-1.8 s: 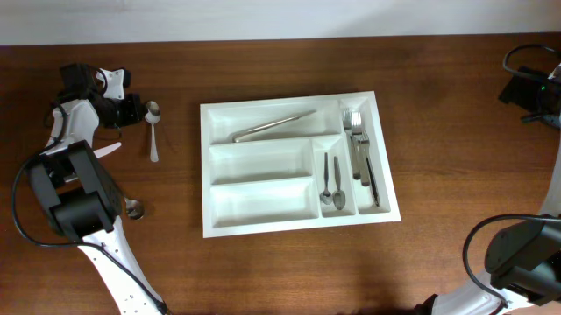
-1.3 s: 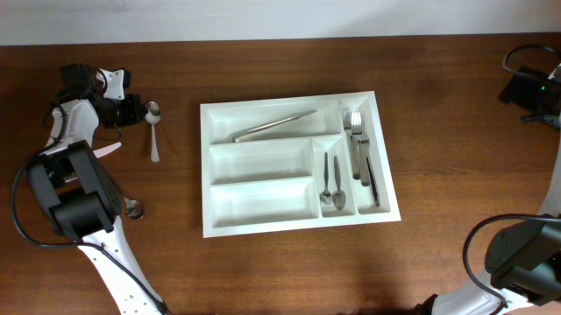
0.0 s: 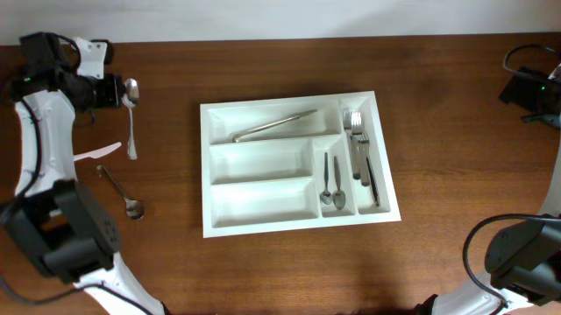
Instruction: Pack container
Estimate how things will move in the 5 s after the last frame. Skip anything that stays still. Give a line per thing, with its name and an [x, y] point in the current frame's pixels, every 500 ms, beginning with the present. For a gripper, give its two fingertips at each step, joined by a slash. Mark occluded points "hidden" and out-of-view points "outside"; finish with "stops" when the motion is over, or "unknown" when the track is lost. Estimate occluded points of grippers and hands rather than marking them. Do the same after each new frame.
large metal spoon: [131, 116] [158, 93] [202, 120] [246, 147] [256, 163] stops
robot's left gripper: [125, 85]/[125, 85] [175, 58]/[175, 58] [253, 98]/[253, 98] [280, 134]/[280, 134] [282, 140]/[283, 156] [240, 117]/[251, 130] [164, 133]/[176, 134] [117, 147]/[156, 150] [113, 224]/[149, 212] [118, 229]/[147, 222] [122, 202]/[144, 202]

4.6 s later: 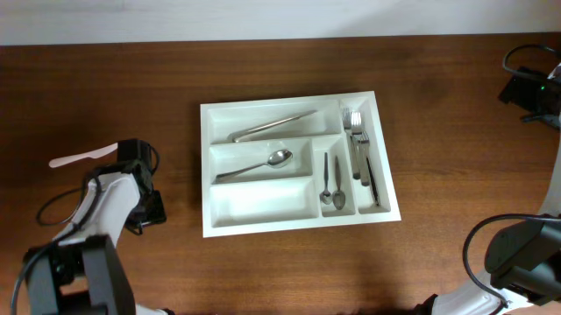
large metal spoon: hidden hidden hidden hidden hidden hidden hidden hidden [122, 134] [195, 82] [252, 131]
robot's left gripper: [120, 226]/[147, 220] [123, 202]/[144, 203] [126, 204]/[145, 208] [127, 211]/[142, 215] [130, 213]/[136, 215] [126, 214]/[127, 214] [125, 211]/[126, 211] [123, 195]/[123, 196] [116, 162]/[116, 162] [200, 119]/[200, 120] [235, 157]/[235, 158]

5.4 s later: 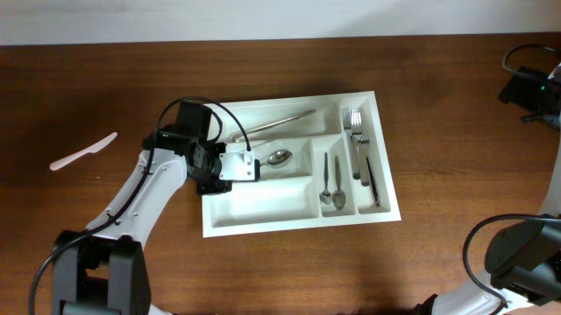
robot's left gripper: [234, 177]/[234, 177] [228, 163]/[226, 189] [206, 89]/[233, 124] [82, 140]/[130, 128] [45, 167]/[86, 144] [62, 146]/[99, 152] [49, 124]/[76, 148] [54, 135]/[75, 160] [62, 143]/[81, 167] [65, 148]/[83, 170] [60, 146]/[89, 169]

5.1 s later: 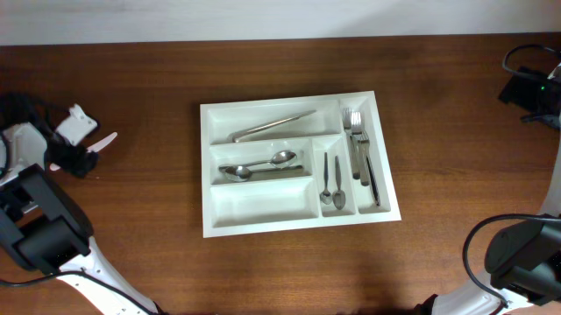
pale pink plastic knife: [84, 151] [84, 151] [84, 151] [84, 151] [84, 151] [84, 151] [87, 154] [92, 157] [101, 160] [119, 141] [161, 100]
robot's left gripper: [57, 140]/[91, 160] [41, 103]/[86, 111] [46, 110]/[90, 111] [70, 140]/[108, 142] [81, 141]/[101, 151] [74, 154]/[90, 169] [70, 153]/[83, 170] [78, 158]/[83, 166] [84, 162]/[85, 163] [95, 149]/[96, 150] [141, 104]/[143, 107]

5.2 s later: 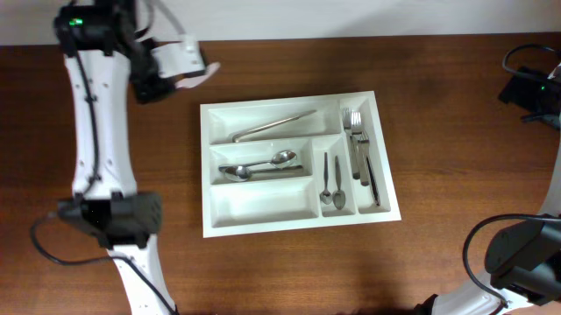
pale pink plastic knife: [178, 84] [242, 116] [252, 172] [263, 197] [266, 210] stops
robot's left gripper: [184, 85]/[185, 88] [243, 124]/[243, 128] [238, 167]/[238, 170] [260, 197]/[260, 200] [254, 189]/[257, 220] [242, 127]/[262, 165] [81, 100]/[135, 103] [68, 104]/[122, 102] stops
robot's right gripper: [511, 95]/[554, 119] [511, 95]/[554, 119] [511, 95]/[554, 119] [511, 95]/[554, 119] [511, 95]/[554, 119] [511, 95]/[554, 119] [511, 95]/[554, 119] [511, 95]/[554, 119] [511, 95]/[554, 119] [493, 86]/[538, 108] [479, 48]/[536, 68]

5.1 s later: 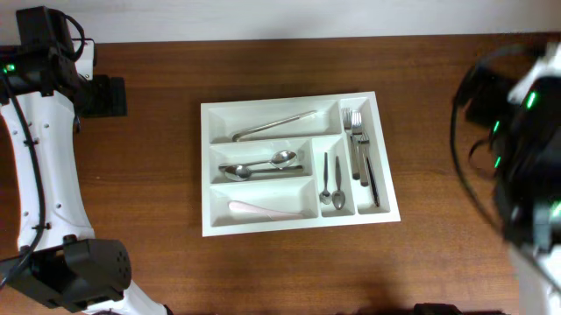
robot's left gripper: [69, 104]/[122, 102] [70, 105]/[123, 102] [70, 105]/[123, 102] [70, 105]/[123, 102] [70, 105]/[123, 102] [70, 105]/[123, 102] [70, 105]/[123, 102] [13, 92]/[89, 84] [73, 159]/[135, 151] [121, 195]/[174, 193] [129, 205]/[179, 203]
robot's right gripper: [473, 71]/[527, 93] [441, 183]/[478, 206] [425, 194]/[459, 213] [418, 199]/[452, 217] stops

